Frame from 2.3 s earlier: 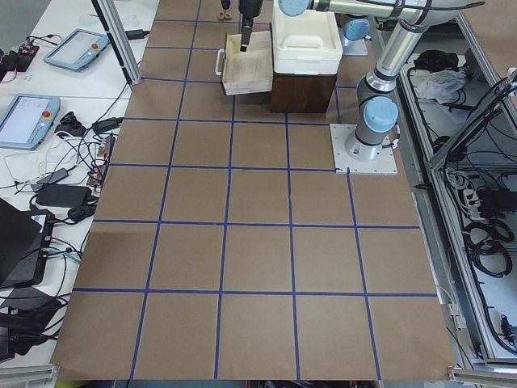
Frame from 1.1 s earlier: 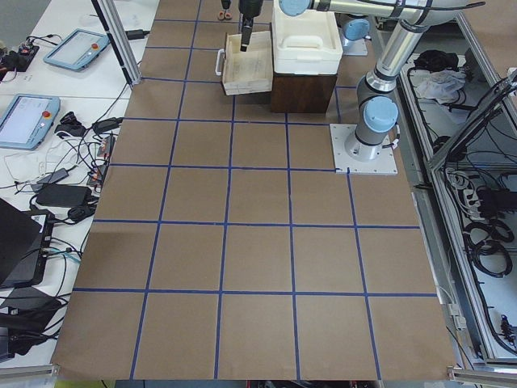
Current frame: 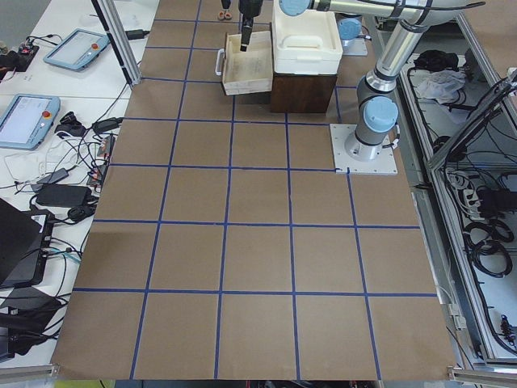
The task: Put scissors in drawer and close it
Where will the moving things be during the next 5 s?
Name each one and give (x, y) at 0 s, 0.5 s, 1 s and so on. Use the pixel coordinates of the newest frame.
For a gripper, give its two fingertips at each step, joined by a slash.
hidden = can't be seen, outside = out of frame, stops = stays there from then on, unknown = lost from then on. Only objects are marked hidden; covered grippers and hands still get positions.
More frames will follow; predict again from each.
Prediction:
robot's right gripper: outside outside outside outside (230, 0)/outside (232, 6)/(217, 5) (233, 9)/(218, 9) (229, 10)/(222, 10) (227, 5)/(221, 4) outside outside

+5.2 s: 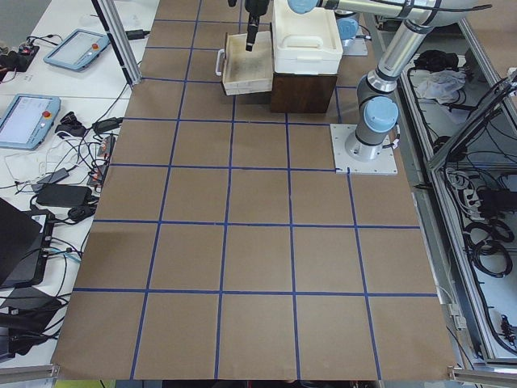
orange-handled scissors: hidden hidden (242, 31) (244, 39) (249, 53) (249, 59) (250, 63) (250, 66) stops
robot's right gripper: outside (233, 2)/(226, 1) (243, 23)/(235, 23) (250, 39)/(242, 39) (254, 52)/(246, 52) (254, 58)/(247, 58) (255, 62)/(247, 62) (256, 64)/(249, 65) (257, 66)/(249, 66) (258, 63)/(243, 63) (247, 43)/(231, 35)

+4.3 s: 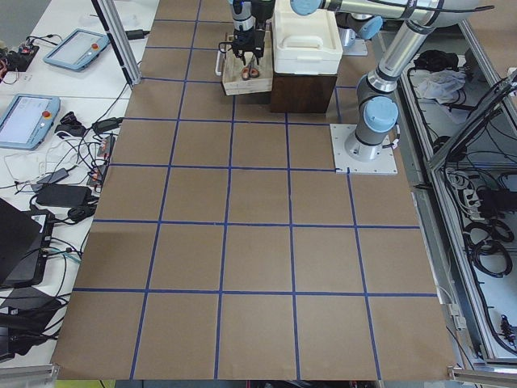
robot's left gripper: (257, 56)/(258, 40) (257, 57)/(258, 41) (254, 60)/(255, 44) (243, 63)/(243, 47) (229, 61)/(230, 46) (214, 59)/(216, 45) (206, 63)/(209, 49) (203, 70)/(206, 57) (206, 76)/(209, 64) (212, 81)/(214, 69) (215, 80)/(217, 68)
robot's right gripper: (258, 65)/(247, 65) (254, 55)/(236, 52) (240, 30)/(228, 20) (234, 9)/outside outside outside stops

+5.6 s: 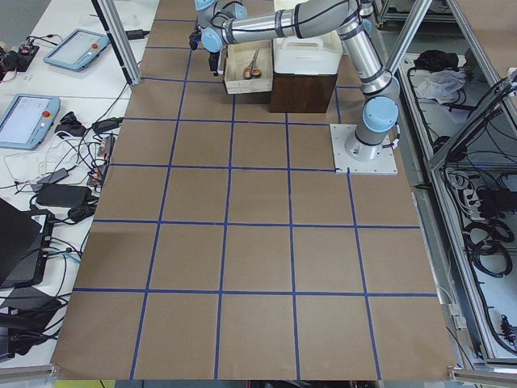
wooden drawer with white handle: (249, 62) (253, 62) (256, 61) (260, 61) (265, 61) (271, 61) (276, 61) (285, 60) (292, 60) stops
robot's left gripper: (216, 77)/(218, 64) (219, 74)/(221, 61) (222, 73)/(224, 61) (225, 72)/(227, 60) (230, 73)/(232, 61) (235, 74)/(236, 62) (241, 75)/(243, 63) (251, 76)/(252, 64) (257, 75)/(259, 64) (259, 73)/(261, 62) (242, 64)/(244, 51)

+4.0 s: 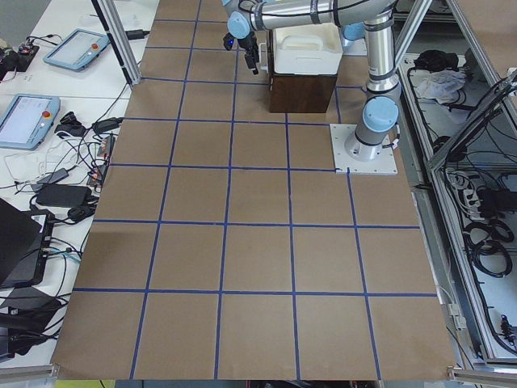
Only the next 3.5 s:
robot's left gripper: (257, 75)/(259, 64) (259, 73)/(261, 62) (243, 64)/(245, 52) (237, 44)/(238, 30) (247, 33)/(247, 18) (251, 42)/(252, 27) (249, 48)/(252, 33) (250, 49)/(253, 34)

